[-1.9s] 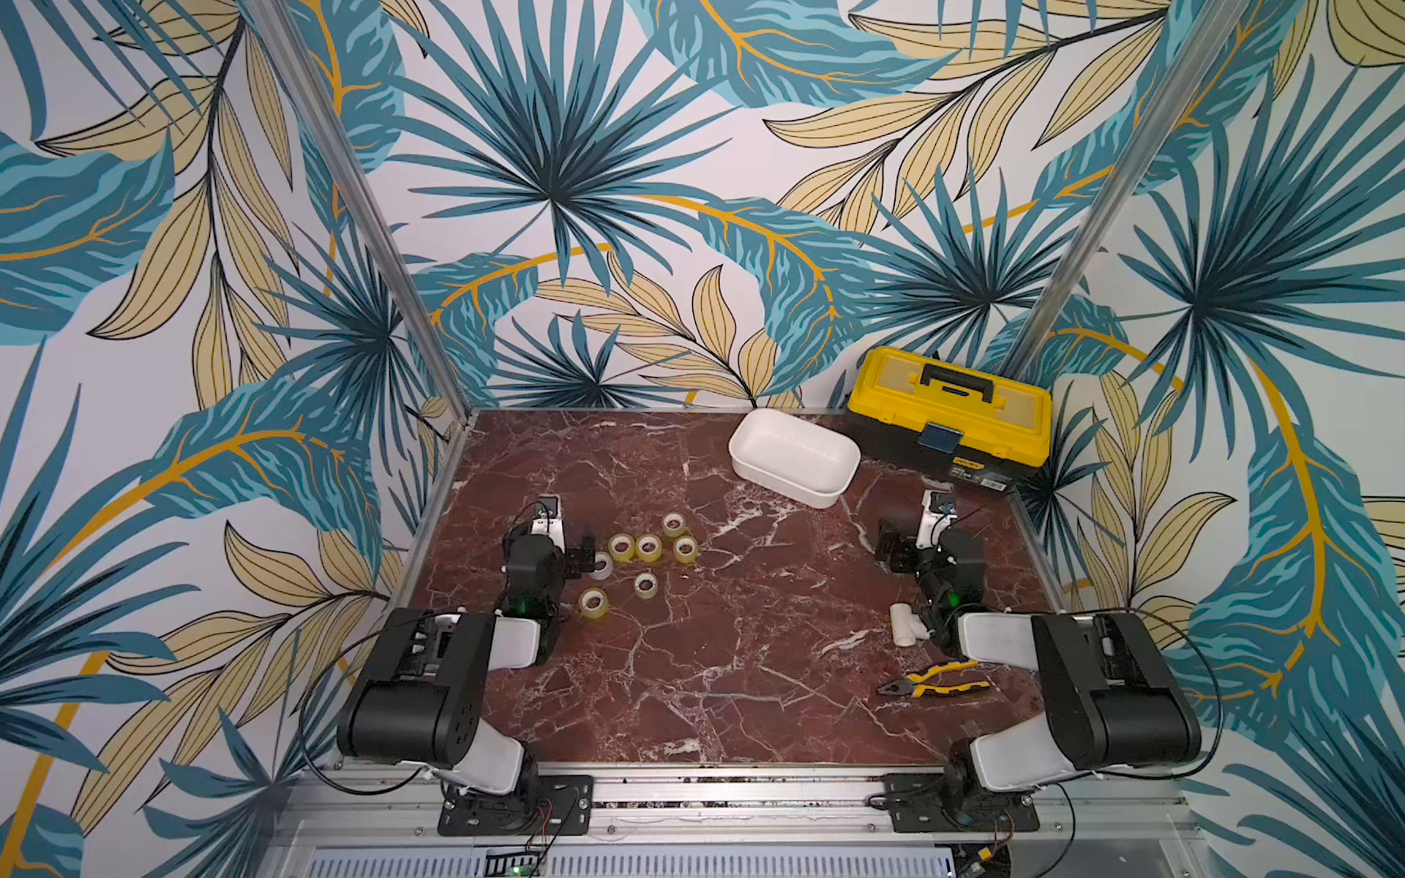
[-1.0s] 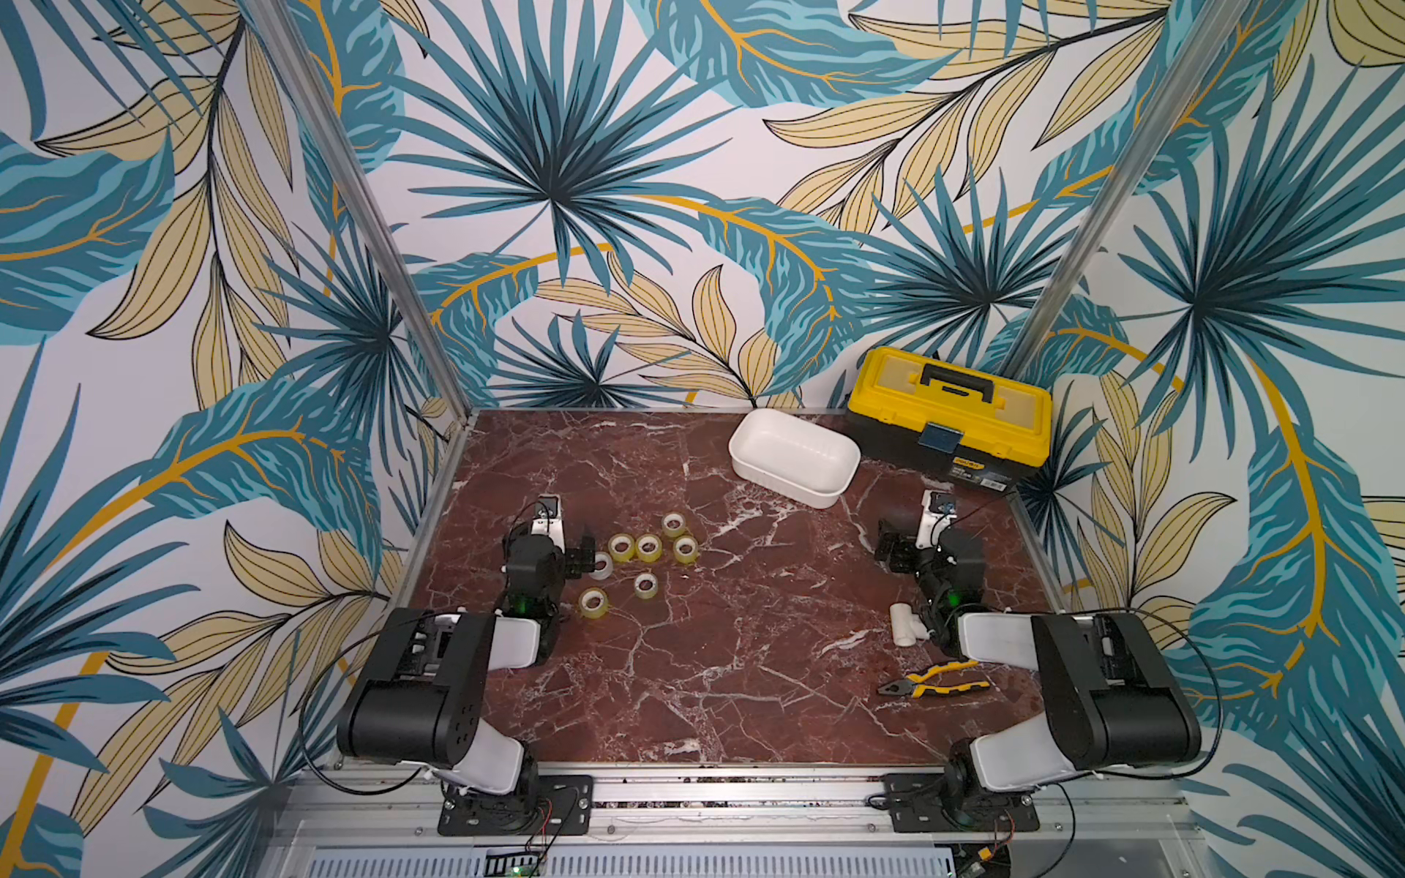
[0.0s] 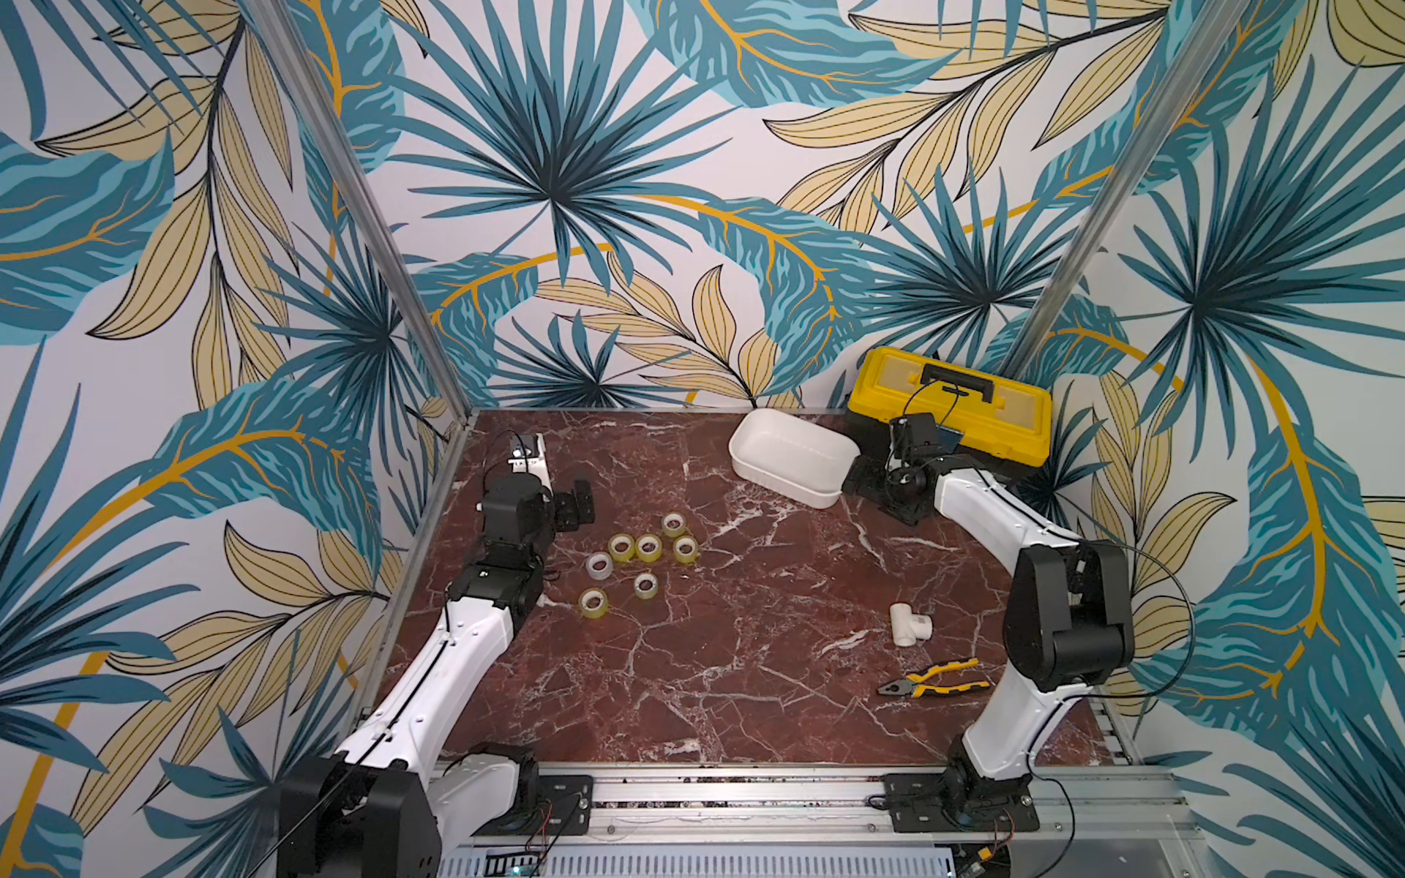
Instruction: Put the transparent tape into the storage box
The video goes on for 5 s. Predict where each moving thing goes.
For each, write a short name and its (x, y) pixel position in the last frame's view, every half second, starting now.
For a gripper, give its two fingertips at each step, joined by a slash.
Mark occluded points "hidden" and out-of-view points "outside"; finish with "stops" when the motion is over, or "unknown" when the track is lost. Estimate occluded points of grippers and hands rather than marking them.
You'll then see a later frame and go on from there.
white storage box: (795, 457) (795, 457) (789, 464) (787, 497) (792, 576) stops
robot's left gripper: (522, 480)/(583, 475) (542, 493)/(601, 489) (556, 495)/(614, 493) (582, 490)/(642, 495) (586, 497)/(647, 498) (594, 512)/(653, 516) (604, 528)/(660, 532) (571, 569)/(625, 558) (537, 624)/(586, 599) (547, 626)/(592, 601) (555, 626)/(582, 610)
robot's right gripper: (845, 484)/(888, 507) (826, 487)/(846, 497) (834, 493)/(837, 494) (854, 506)/(857, 507) (860, 597)/(864, 598) (853, 597)/(860, 599) (843, 569)/(873, 579) (833, 541)/(864, 549) (816, 546)/(872, 558) stops

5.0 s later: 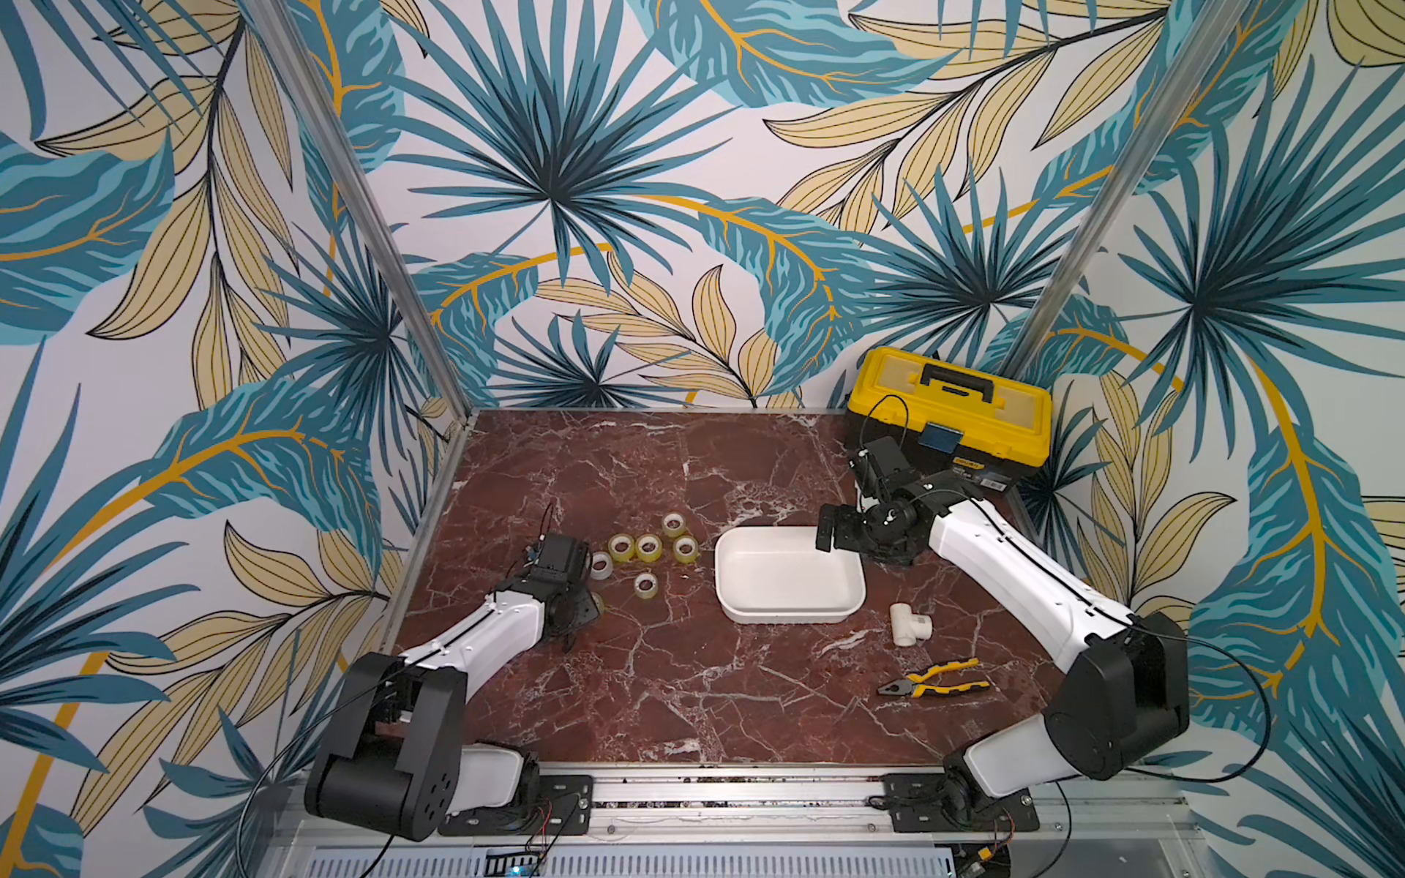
yellowish transparent tape roll: (593, 604) hidden (665, 522) (736, 540) (801, 555) (818, 563) stops
robot's left gripper: (553, 626)/(584, 609) (567, 614)/(572, 612) (585, 542)/(592, 541) (740, 526)/(746, 528) (789, 551)/(795, 553) (811, 555)/(816, 557) (809, 558)/(819, 562) (802, 552)/(818, 558) (662, 503)/(699, 503) (575, 570)/(608, 556) (575, 576)/(603, 562)
robot's right gripper: (818, 540)/(875, 552) (822, 538)/(878, 550) (825, 522)/(883, 535) (835, 513)/(894, 527) (834, 527)/(892, 541) (833, 530)/(891, 544) (834, 532)/(892, 547) (837, 529)/(895, 545) (825, 539)/(883, 552) (809, 545)/(865, 555) (806, 546)/(862, 555)

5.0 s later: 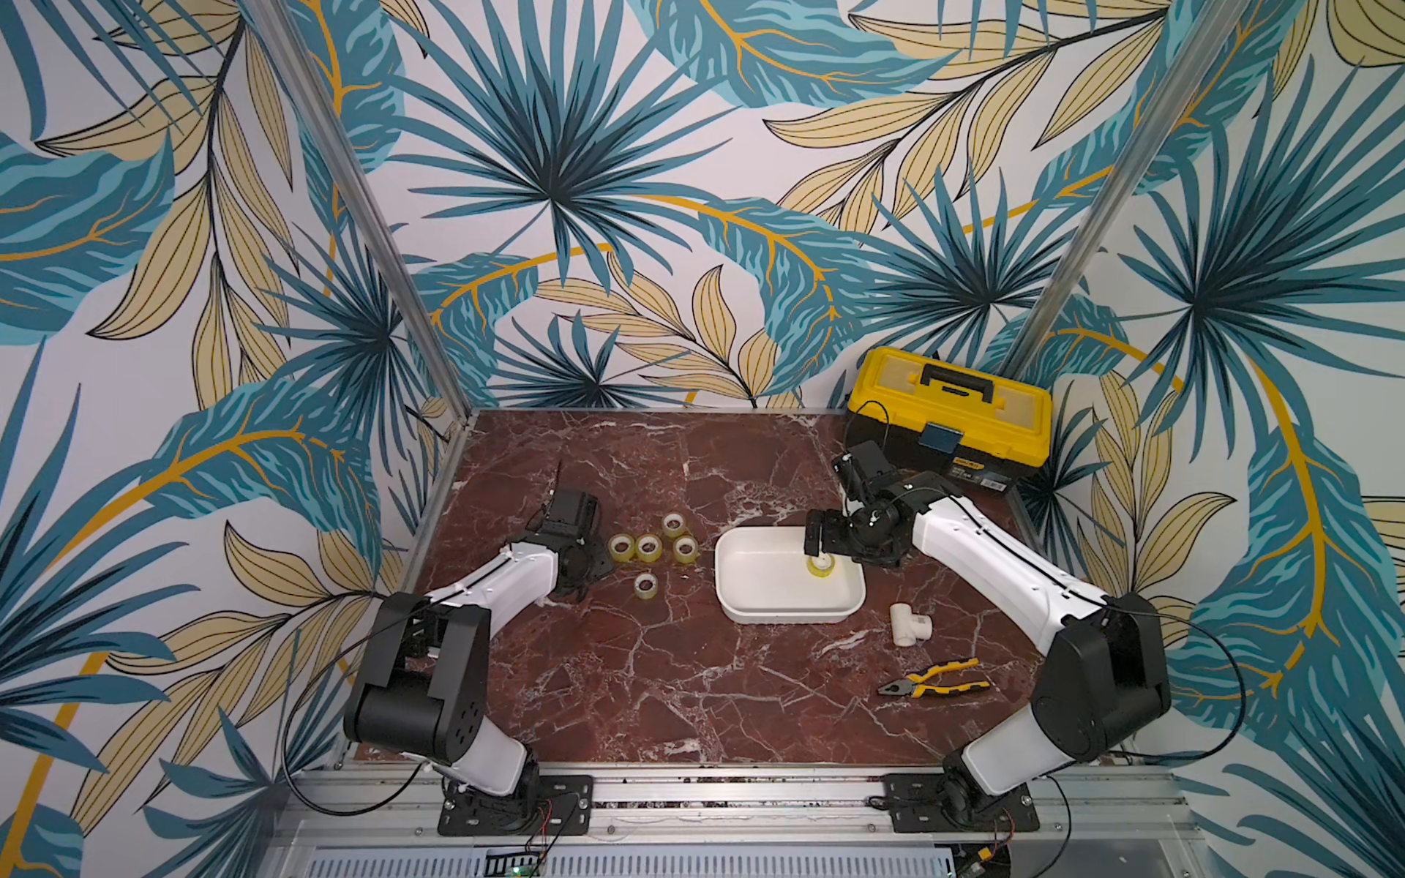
clear tape roll: (599, 566) (599, 566) (598, 562) hidden hidden hidden (795, 562) stops
robot's left gripper: (575, 576)/(603, 562) (574, 580)/(600, 566) (584, 571)/(589, 568) (627, 534)/(633, 532) (751, 543)/(757, 544) (779, 554)/(785, 555) (784, 557)/(790, 559) (782, 559)/(794, 562) (731, 509)/(765, 514) (615, 533)/(650, 525) (603, 548)/(635, 536)
robot's right gripper: (806, 546)/(862, 555) (804, 545)/(860, 553) (803, 541)/(858, 550) (802, 539)/(857, 548) (814, 543)/(870, 555) (827, 542)/(883, 556) (831, 550)/(888, 564) (832, 550)/(889, 565) (803, 548)/(853, 558) (745, 550)/(787, 549) (738, 549)/(782, 545)

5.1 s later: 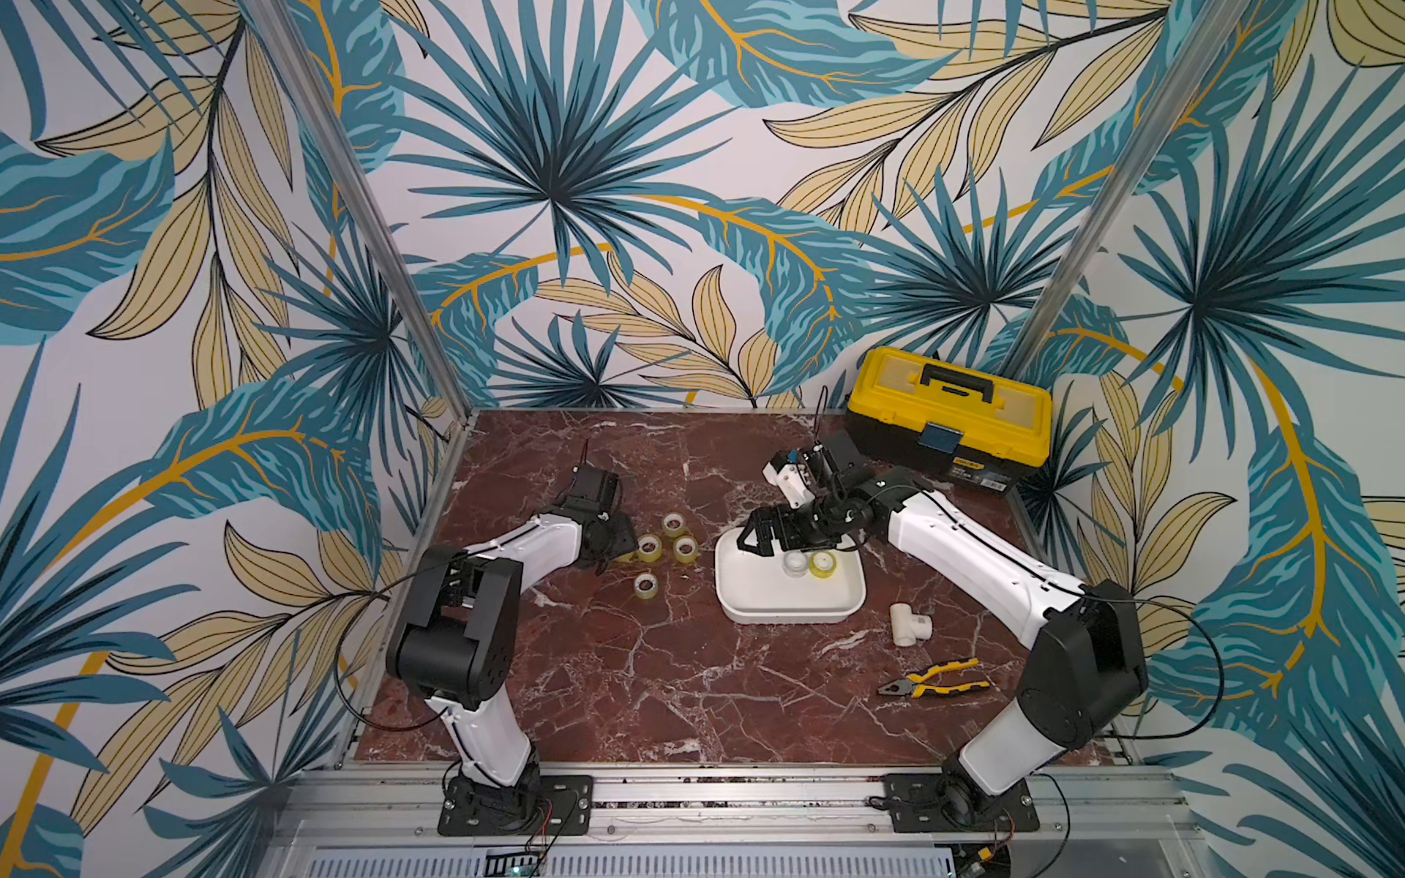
yellowish transparent tape roll: (621, 549) (621, 549) (621, 548) (633, 536) (705, 507) (766, 551) (766, 558) stops
robot's left gripper: (600, 550)/(631, 538) (599, 549)/(623, 539) (603, 546)/(617, 540) (602, 538)/(607, 536) (707, 497)/(712, 497) (753, 553)/(757, 553) (757, 554)/(761, 555) (758, 559)/(764, 560) (749, 552)/(773, 557) (645, 490)/(706, 487) (523, 536)/(593, 518)
robot's right gripper: (739, 544)/(783, 540) (736, 538)/(781, 534) (737, 538)/(782, 534) (740, 535)/(787, 531) (769, 508)/(821, 509) (802, 516)/(856, 521) (802, 521)/(856, 526) (798, 524)/(852, 529) (795, 525)/(849, 530) (732, 525)/(779, 519) (630, 571)/(655, 556)

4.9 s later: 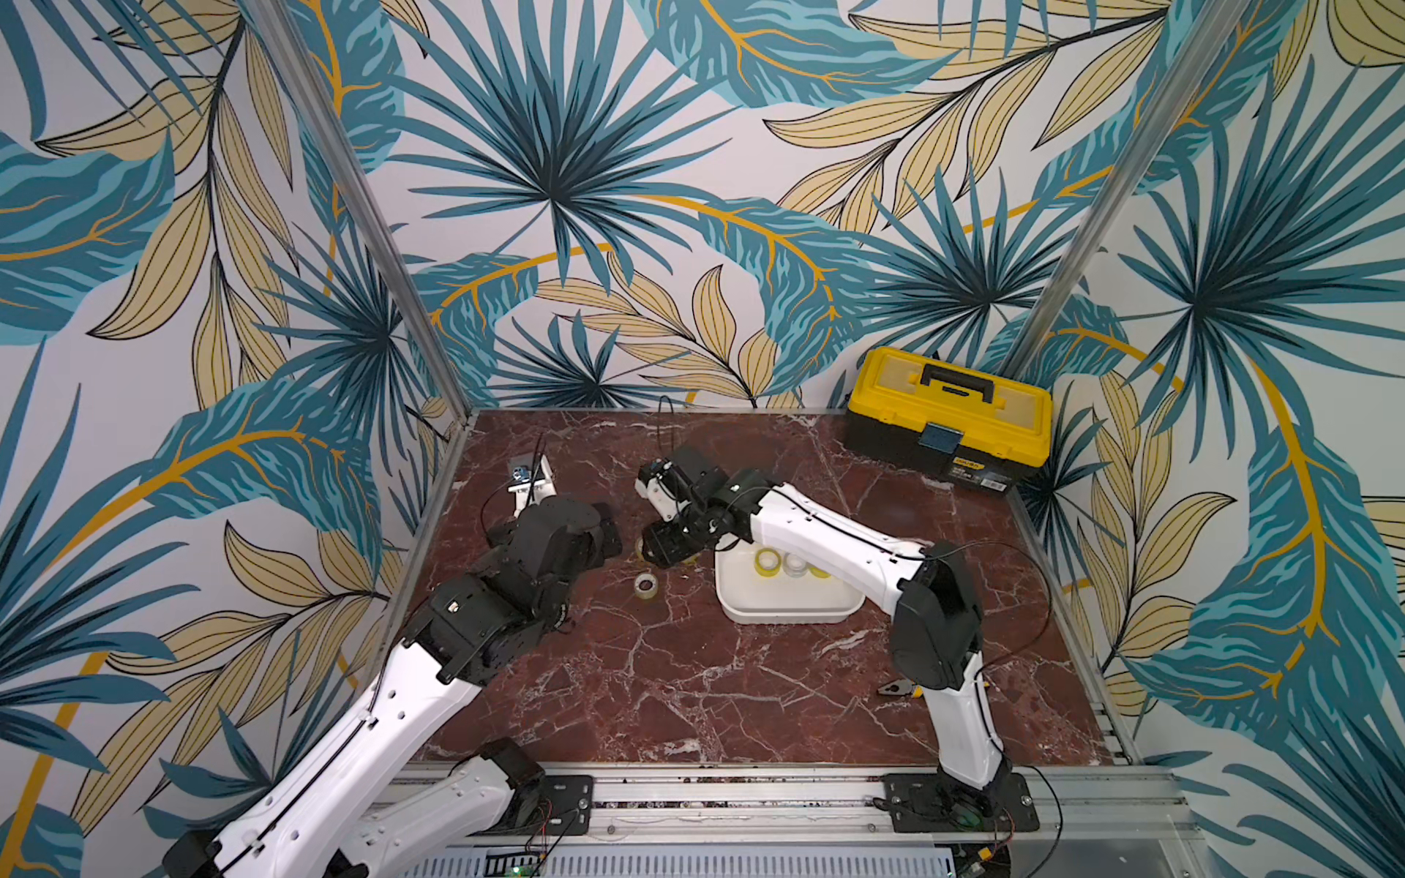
clear tape roll: (645, 586) hidden hidden hidden hidden hidden hidden hidden hidden (740, 566) (738, 566)
robot's left gripper: (531, 522)/(601, 506) (525, 561)/(593, 543) (536, 559)/(603, 542) (533, 558)/(600, 540) (550, 533)/(617, 521) (588, 528)/(651, 521) (598, 529)/(659, 524) (608, 519)/(669, 515) (610, 520)/(671, 516) (610, 519)/(671, 516) (599, 517)/(659, 513)
robot's right gripper: (645, 555)/(670, 542) (615, 594)/(638, 575) (626, 603)/(646, 585) (635, 594)/(637, 592) (666, 530)/(670, 528) (741, 558)/(745, 556) (734, 573)/(737, 572) (734, 572)/(735, 571) (730, 565)/(739, 562) (725, 564)/(743, 558) (729, 531)/(783, 519)

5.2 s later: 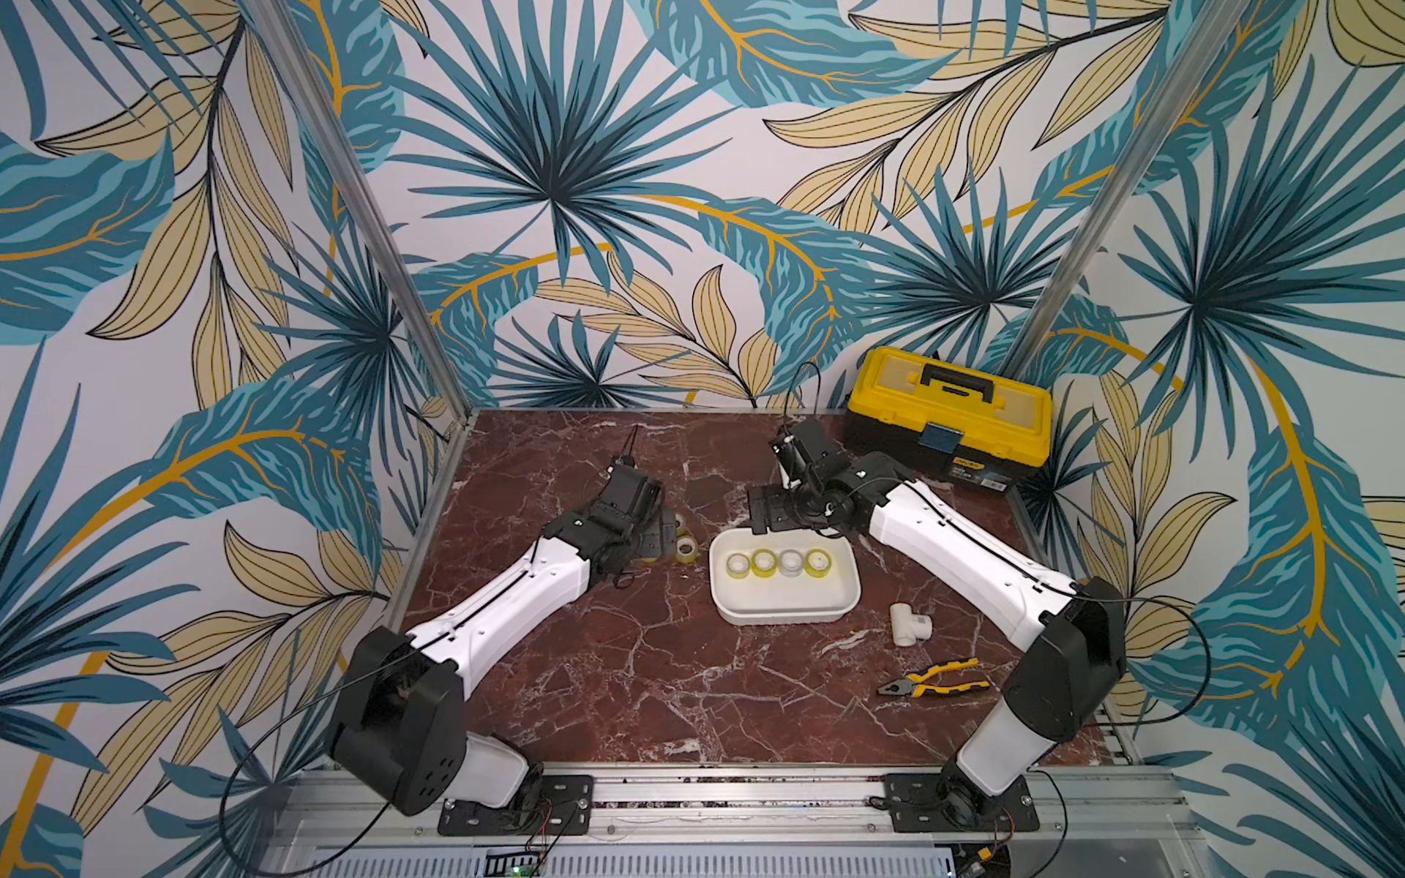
yellowish transparent tape roll: hidden (650, 549) (650, 547) (648, 546) (638, 551) (635, 549) (671, 538) (753, 524) (800, 572) (824, 579) (828, 586)
robot's left gripper: (610, 532)/(667, 529) (606, 557)/(658, 549) (608, 551)/(650, 541) (610, 554)/(645, 545) (622, 550)/(637, 546) (628, 547)/(632, 546) (625, 540)/(628, 539) (746, 516)/(750, 517) (793, 567)/(797, 569) (815, 572)/(818, 573) (815, 582)/(819, 584)
robot's right gripper: (751, 514)/(808, 507) (760, 511)/(817, 506) (763, 512)/(819, 509) (762, 513)/(817, 511) (761, 513)/(817, 511) (759, 510)/(815, 509) (771, 500)/(826, 501) (800, 476)/(856, 483) (805, 469)/(861, 479) stops

